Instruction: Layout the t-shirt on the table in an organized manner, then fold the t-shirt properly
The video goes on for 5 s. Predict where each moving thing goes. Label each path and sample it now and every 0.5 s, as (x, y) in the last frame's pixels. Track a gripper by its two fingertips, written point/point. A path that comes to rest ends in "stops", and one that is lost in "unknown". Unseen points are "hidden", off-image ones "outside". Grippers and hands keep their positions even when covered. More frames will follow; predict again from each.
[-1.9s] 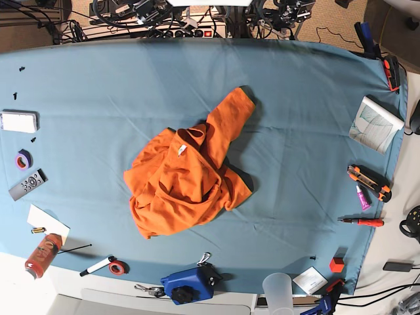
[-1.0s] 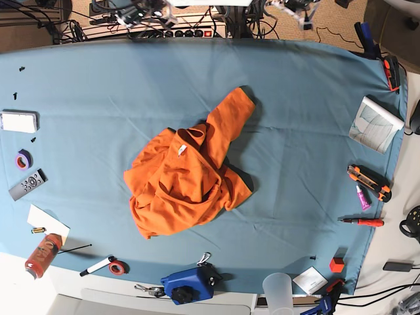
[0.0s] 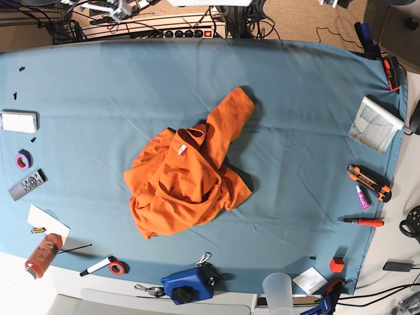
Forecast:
orange t-shirt: (189, 173) (189, 173) (189, 173) (189, 173) (189, 173) (189, 174) (182, 173) (153, 168) (148, 165) (144, 164) (144, 164)
robot's left gripper: outside (316, 40)/(315, 40) (311, 91)/(307, 89) (320, 110)/(308, 105) (320, 110)/(309, 105) (320, 110)/(308, 105) (318, 110)/(307, 105) (255, 102)/(243, 92) (247, 122)/(229, 109) (252, 113)/(234, 101) (227, 109)/(214, 91)
robot's right gripper: outside (124, 40)/(124, 40) (127, 69)/(116, 77) (134, 133)/(119, 140) (186, 137)/(173, 144) (186, 132)/(185, 132) (126, 182)/(125, 182) (42, 154)/(41, 154) (24, 143)/(22, 143) stops

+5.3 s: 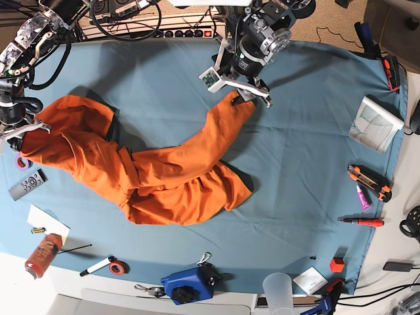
orange t-shirt: (144, 164) (144, 165) (135, 171) (156, 188) (176, 196) (178, 195) (178, 195) (178, 195) (179, 197) (180, 205) (182, 214)
robot's left gripper: (233, 109)/(220, 93) (235, 113)/(230, 107) (261, 167)/(260, 166) (315, 225)/(314, 224) (302, 220)/(301, 219) (302, 219)/(301, 219) (301, 219)/(300, 219) (301, 219)/(300, 219) (301, 219)/(300, 219) (301, 219)/(300, 219) (304, 218)/(303, 217)
robot's right gripper: (24, 143)/(23, 143) (24, 143)/(23, 143) outside (19, 223)/(18, 223) (53, 225)/(50, 224) (46, 237)/(36, 233) (78, 169)/(70, 165) (101, 168)/(93, 162) (107, 180)/(101, 172) (108, 172)/(107, 171) (49, 212)/(48, 212)

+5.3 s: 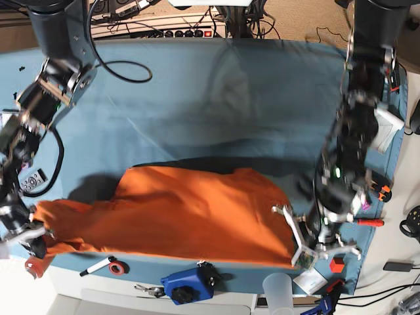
orange t-shirt: (183, 219) (196, 262) (194, 276) (184, 272) (184, 286) (183, 285) (184, 231) (200, 184) (205, 161) (204, 149) (204, 144)
black cable tie: hidden (75, 249) (75, 249) hidden hidden (81, 248) hidden (85, 247) stops
robot's left gripper: (302, 266)/(300, 265) outside outside (328, 302)/(327, 301) outside outside (341, 229)/(340, 229) (346, 169)/(345, 169) (341, 125)/(340, 124) (336, 92)/(335, 92) (329, 84)/(328, 84)
robot's right gripper: (46, 250)/(45, 249) outside outside (35, 288)/(34, 287) outside outside (43, 225)/(42, 225) (59, 130)/(58, 130) (81, 82)/(80, 82) (84, 67)/(83, 67) (81, 64)/(80, 65)

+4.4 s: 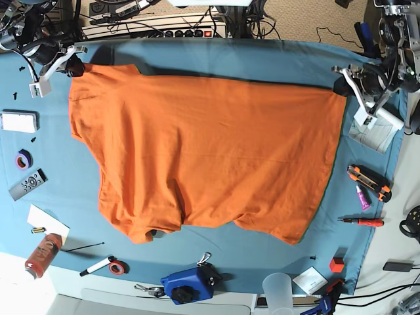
orange t-shirt: (204, 150) (204, 145) (204, 142) (205, 151) (206, 160) (206, 162) stops
robot's left gripper: (338, 94)/(337, 94) (329, 87)/(328, 86) (335, 73)/(334, 73) (344, 95)/(343, 95) (349, 126)/(348, 126) (345, 139)/(344, 138) (346, 149)/(344, 148) (329, 167)/(328, 166) (341, 164)/(327, 160) (374, 144)/(359, 141) (398, 127)/(383, 126)
robot's right gripper: (84, 67)/(83, 67) (81, 65)/(79, 65) (87, 57)/(86, 58) (84, 82)/(83, 82) (72, 110)/(70, 110) (74, 121)/(73, 121) (82, 134)/(81, 134) (78, 139)/(77, 139) (80, 148)/(69, 148) (48, 135)/(39, 133) (77, 102)/(67, 98)

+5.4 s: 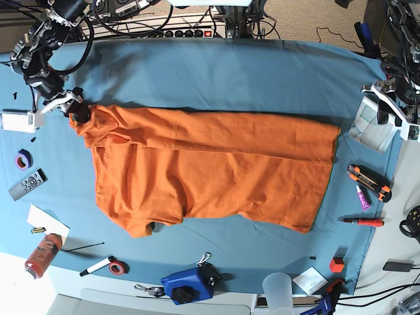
orange t-shirt: (205, 165) (205, 165) (205, 165) (204, 164) (200, 156) (198, 136) (198, 129) (198, 129) (198, 129) (198, 128) (202, 127)
robot's left gripper: (398, 127)/(383, 126) (357, 126)/(343, 126) (344, 131)/(333, 134) (339, 130)/(337, 131) (337, 111)/(335, 111) (346, 89)/(345, 90) (350, 87)/(337, 86) (380, 135)/(364, 133) (377, 143)/(363, 143) stops
robot's right gripper: (91, 115)/(81, 112) (101, 115)/(91, 113) (102, 114)/(91, 112) (97, 111)/(95, 111) (74, 103)/(73, 103) (70, 78)/(69, 78) (66, 79)/(61, 79) (41, 112)/(35, 111) (82, 176)/(75, 176) (88, 163)/(87, 163) (98, 142)/(97, 143)

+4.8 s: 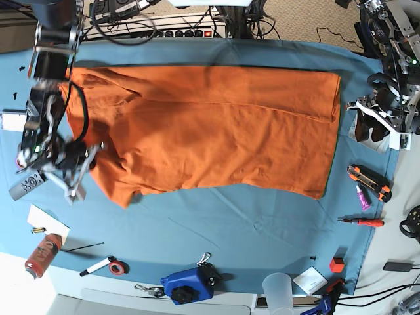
orange t-shirt: (199, 128) (206, 126) (207, 126) (207, 126) (207, 126) (207, 127) (196, 133) (196, 134) (196, 134) (196, 138) (197, 144)
robot's left gripper: (376, 143)/(362, 143) (376, 143)/(362, 143) (376, 143)/(362, 143) (376, 143)/(362, 143) (374, 144)/(360, 144) (369, 152)/(358, 151) (333, 203)/(317, 194) (326, 208)/(312, 200) (320, 200)/(306, 193) (312, 194)/(311, 194) (326, 203)/(325, 203)
robot's right gripper: (92, 164)/(91, 164) (117, 121)/(116, 122) (123, 115)/(114, 121) (98, 168)/(87, 170) (127, 167)/(118, 166) (116, 169)/(115, 169) (100, 219)/(99, 219) (99, 219)/(98, 219) (101, 215)/(100, 215) (98, 223)/(98, 223) (96, 221)/(95, 221)

